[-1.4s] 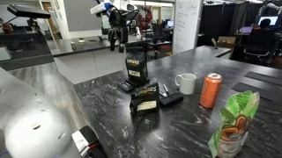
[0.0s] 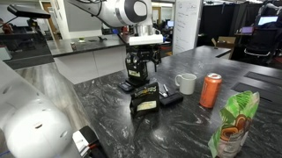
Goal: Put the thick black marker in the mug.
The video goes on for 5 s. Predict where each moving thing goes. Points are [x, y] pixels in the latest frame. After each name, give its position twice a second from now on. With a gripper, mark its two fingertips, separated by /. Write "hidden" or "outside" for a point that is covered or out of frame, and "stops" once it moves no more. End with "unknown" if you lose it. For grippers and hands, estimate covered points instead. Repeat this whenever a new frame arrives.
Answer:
thick black marker with white barrel: [162, 93] [162, 93] [162, 93] [162, 93] [162, 93] [162, 93] [162, 93] [162, 93] [163, 93] [161, 89] [156, 63]
gripper: [155, 71]/[139, 73] [153, 79]/[138, 81] [161, 83]/[148, 87] [163, 82]/[150, 86] [164, 80]/[152, 85] [163, 86]/[152, 91] [164, 93]/[154, 98] [165, 95]/[160, 98] [164, 96]/[162, 97] [164, 93]/[162, 94] [161, 65]/[158, 66]

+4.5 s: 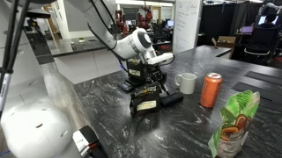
thick black marker with white barrel: [161, 89] [157, 62] [170, 57] [178, 56] [181, 70] [182, 72] [183, 72] [184, 71] [186, 74] [186, 78] [186, 81]
gripper: [164, 91]/[161, 93] [161, 63]/[158, 65] [172, 59]/[169, 60] [181, 56]/[179, 57] [184, 71]/[181, 72] [183, 73]/[180, 73] [186, 71]/[183, 71] [186, 71]/[183, 71] [189, 74]/[185, 74] [195, 73]/[182, 75] [185, 71]/[168, 76]

